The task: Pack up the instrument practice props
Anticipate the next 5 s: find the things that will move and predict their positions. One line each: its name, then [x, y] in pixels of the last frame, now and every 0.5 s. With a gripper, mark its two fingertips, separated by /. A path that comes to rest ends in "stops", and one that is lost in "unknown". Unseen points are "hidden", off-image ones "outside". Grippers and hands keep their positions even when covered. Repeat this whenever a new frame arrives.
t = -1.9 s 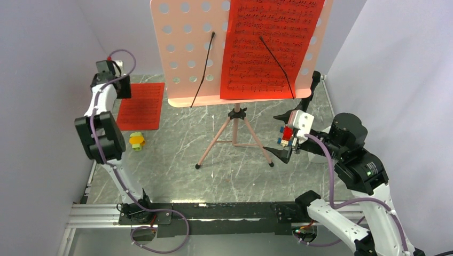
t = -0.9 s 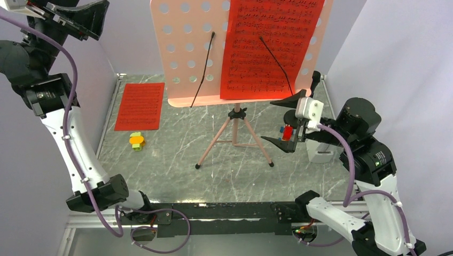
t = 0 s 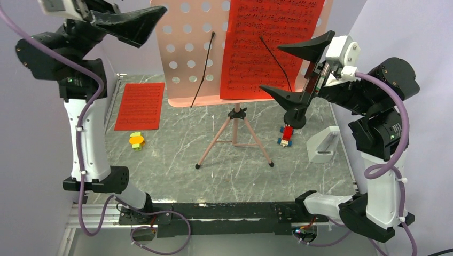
red sheet music page: [266, 47] [266, 47] [264, 48] [255, 52] [239, 62] [229, 186] hidden hidden hidden hidden hidden
robot's left gripper: outside/[163, 5] outside/[218, 28] outside/[230, 22] outside/[242, 26] [222, 17]/[235, 50] [210, 79]/[214, 106] [199, 109]/[204, 134] [195, 134]/[198, 156] [192, 141]/[197, 162] [190, 142]/[199, 162] [184, 143]/[197, 157]
robot's right gripper: [261, 82]/[278, 45] [268, 73]/[286, 49] [259, 83]/[270, 63] [262, 74]/[263, 71] [262, 73]/[263, 73] [264, 74]/[264, 73] [265, 106]/[281, 77] [267, 117]/[282, 87] [267, 128]/[278, 98] [266, 147]/[275, 120] [264, 154]/[272, 132]

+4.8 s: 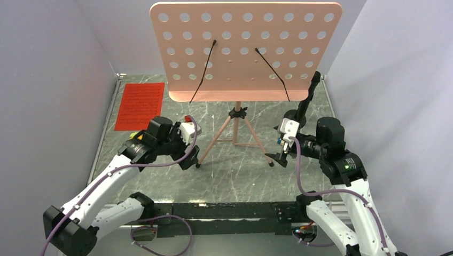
pink tripod music stand: [243, 62] [243, 62] [243, 62] [243, 62] [243, 62] [245, 60] [239, 59] [233, 57] [233, 56] [235, 58] [236, 59]
robot's left gripper: [186, 144]/[198, 160] [181, 137]/[196, 146] [178, 133]/[195, 137] [183, 125]/[195, 129] [201, 128]/[208, 134] [214, 128]/[221, 135] [204, 112]/[212, 121] [197, 111]/[206, 120] [196, 115]/[205, 125] [201, 118]/[209, 128] [201, 117]/[208, 127]
robot's right gripper: [265, 152]/[273, 128] [262, 156]/[271, 137] [266, 153]/[280, 138] [264, 152]/[277, 137] [252, 145]/[260, 130] [247, 143]/[252, 134] [239, 151]/[241, 141] [246, 147]/[249, 136] [252, 135]/[257, 126] [262, 139]/[269, 131] [259, 117]/[263, 116]

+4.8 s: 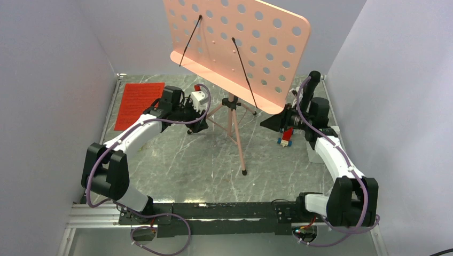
robot's left gripper: [201, 117]/[208, 127] [202, 115]/[208, 125] [205, 116]/[209, 125] [203, 114]/[207, 123] [203, 112]/[206, 121] [201, 110]/[205, 120] [200, 111]/[205, 121] [200, 113]/[205, 124] [199, 121]/[204, 132] stops
robot's right gripper: [261, 123]/[265, 121] [249, 107]/[252, 102] [243, 111]/[244, 104] [237, 108]/[238, 102] [237, 107]/[237, 106] [241, 133]/[238, 124] [252, 142]/[260, 122] [255, 117]/[263, 114] [247, 104]/[249, 106] [238, 100]/[239, 102] [235, 102]/[236, 102]

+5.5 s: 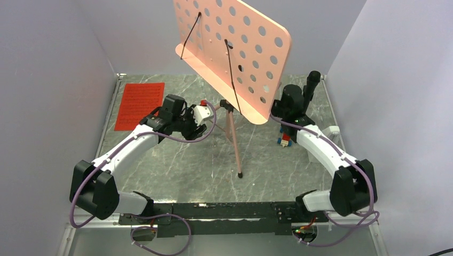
pink tripod music stand: [231, 62] [231, 64] [231, 64] [231, 64] [231, 64] [230, 64] [228, 64] [227, 65] [225, 67] stops
robot's right gripper: [234, 107]/[235, 105] [235, 115]/[234, 113] [248, 140]/[246, 127] [255, 130]/[264, 124] [244, 114]/[248, 110] [237, 109]/[238, 107] [234, 110]/[235, 106] [232, 108]/[232, 107] [232, 110]/[232, 109] [237, 129]/[234, 118] [242, 127]/[249, 111]

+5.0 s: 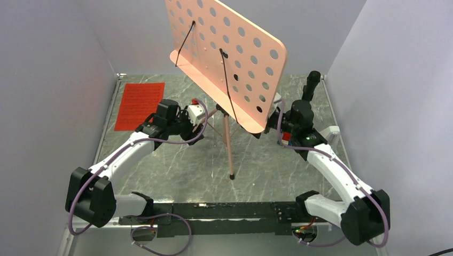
robot's right gripper: [241, 125]/[249, 110] [235, 117]/[239, 110] [232, 111]/[235, 108] [231, 112]/[232, 110] [235, 113]/[235, 110] [239, 122]/[237, 113] [245, 121]/[256, 101] [239, 114]/[250, 106] [235, 115]/[244, 106] [242, 114]/[255, 108] [243, 117]/[252, 106]

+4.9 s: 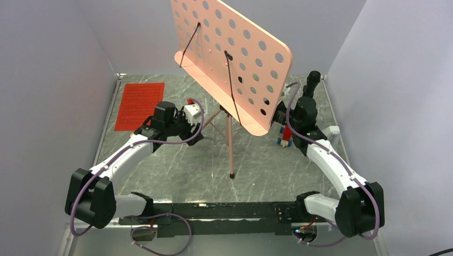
pink tripod music stand: [231, 71] [231, 71] [231, 71] [231, 71] [231, 71] [227, 57] [217, 60] [218, 74] [219, 89] [219, 101] [217, 107]
robot's left gripper: [195, 126]/[204, 137] [199, 122]/[208, 132] [203, 113]/[212, 123] [208, 114]/[215, 123] [212, 116]/[217, 123] [216, 124]/[217, 126] [204, 129]/[204, 130] [202, 137]/[203, 138] [200, 147]/[201, 148] [202, 152]/[203, 153] [203, 151]/[204, 151]
robot's right gripper: [244, 117]/[253, 107] [235, 110]/[242, 94] [229, 107]/[236, 92] [228, 106]/[235, 92] [222, 102]/[228, 91] [220, 90]/[221, 88] [209, 87]/[210, 86] [211, 93]/[213, 93] [213, 107]/[215, 108] [215, 116]/[217, 117] [212, 116]/[224, 120]

